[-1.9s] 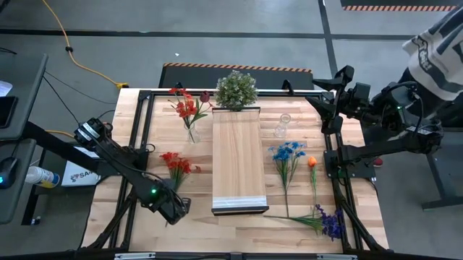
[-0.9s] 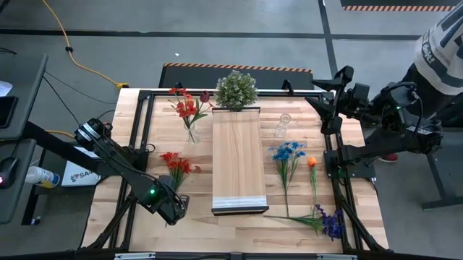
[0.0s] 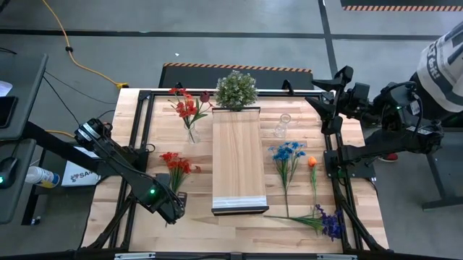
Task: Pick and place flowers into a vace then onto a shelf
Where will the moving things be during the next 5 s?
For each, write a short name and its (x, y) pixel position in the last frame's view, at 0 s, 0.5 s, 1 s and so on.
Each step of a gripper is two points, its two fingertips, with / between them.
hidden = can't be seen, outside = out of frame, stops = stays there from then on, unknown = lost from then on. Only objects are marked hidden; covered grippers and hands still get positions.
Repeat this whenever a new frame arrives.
robot's left gripper: (165, 199)/(166, 199) (161, 199)/(172, 201) (163, 199)/(177, 201) (165, 199)/(178, 201) (167, 200)/(179, 201) (168, 203)/(181, 204) (168, 204)/(180, 205) (171, 206)/(178, 206) (174, 206)/(175, 206) stops

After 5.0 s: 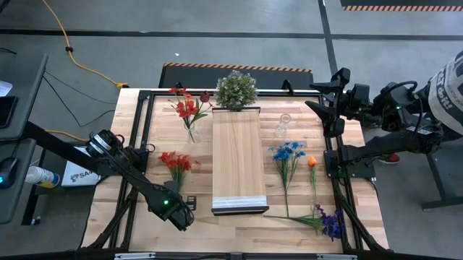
red flower bunch: (176, 178) (174, 176) (172, 174) (176, 167) (187, 155) (194, 140) (200, 120) (179, 96) (177, 91) (176, 94) (176, 102)
robot's left gripper: (176, 204)/(176, 204) (175, 206)/(175, 206) (169, 204)/(170, 204) (175, 201)/(176, 201) (187, 190)/(188, 190) (198, 175)/(199, 175) (205, 153)/(205, 153) (195, 129)/(195, 129) (191, 123)/(192, 123) (192, 124)/(192, 124) (194, 132)/(194, 133)
robot's right gripper: (307, 101)/(309, 85) (307, 101)/(309, 85) (307, 101)/(310, 85) (307, 101)/(309, 85) (307, 101)/(309, 85) (300, 105)/(302, 89) (285, 112)/(286, 96) (285, 113)/(286, 98) (285, 113)/(286, 97) stops

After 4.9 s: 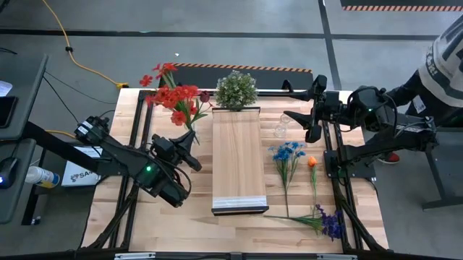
robot's left gripper: (194, 131)/(194, 132) (188, 126)/(188, 126) (181, 121)/(181, 121) (179, 117)/(179, 117) (181, 116)/(182, 117) (181, 114)/(182, 115) (182, 115)/(182, 115) (182, 116)/(183, 116) (183, 116)/(184, 116) (186, 117)/(187, 117) (187, 116)/(188, 116)
robot's right gripper: (285, 111)/(287, 95) (285, 109)/(288, 94) (285, 104)/(289, 89) (285, 102)/(289, 87) (274, 106)/(279, 92) (278, 106)/(283, 92) (281, 107)/(287, 93) (284, 110)/(289, 97) stops

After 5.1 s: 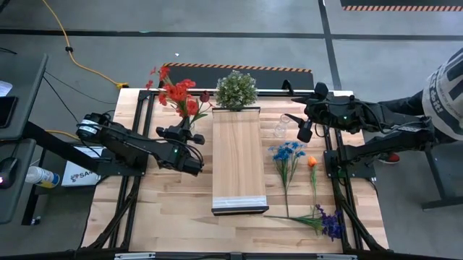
red flower bunch: (177, 97) (177, 100) (184, 108) (186, 112) (188, 114) stops
robot's left gripper: (187, 116)/(188, 116) (187, 118)/(188, 118) (188, 120)/(191, 120) (188, 120)/(191, 121) (190, 122)/(193, 123) (188, 126)/(195, 128) (187, 138)/(196, 143) (186, 145)/(196, 152) (182, 144)/(192, 152) (180, 148)/(190, 158) (171, 147)/(178, 158)

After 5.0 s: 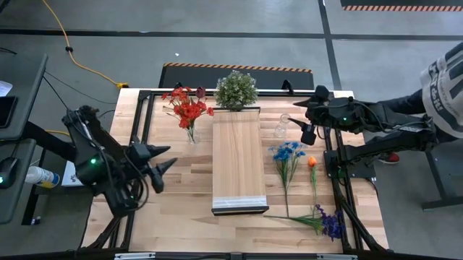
robot's left gripper: (171, 147)/(178, 158) (166, 142)/(173, 152) (162, 143)/(166, 153) (161, 148)/(164, 158) stops
robot's right gripper: (288, 118)/(292, 105) (288, 116)/(293, 103) (292, 115)/(298, 103) (296, 116)/(303, 105) (295, 121)/(302, 112) (304, 143)/(311, 137) (306, 153)/(314, 148) (306, 162)/(315, 157) (303, 170)/(313, 165) (299, 182)/(308, 177) (287, 189)/(295, 187)

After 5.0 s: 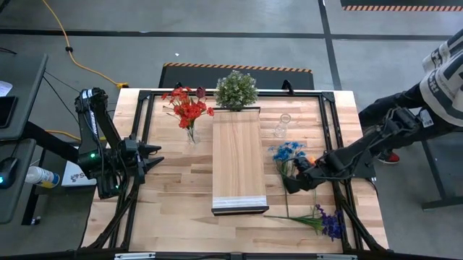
blue flower bunch: (287, 170) (287, 170) (287, 170) (287, 170) (286, 169) (284, 168) (284, 167) (286, 165) (290, 163) (292, 161) (293, 160)
robot's right gripper: (287, 189)/(295, 187) (283, 188)/(292, 186) (280, 193)/(289, 190) (281, 191)/(290, 189) (284, 190)/(289, 188) (286, 189)/(287, 189) (286, 188)/(286, 188) (283, 187)/(283, 187) (290, 186)/(290, 186) (294, 184)/(294, 184) (294, 183)/(295, 183)

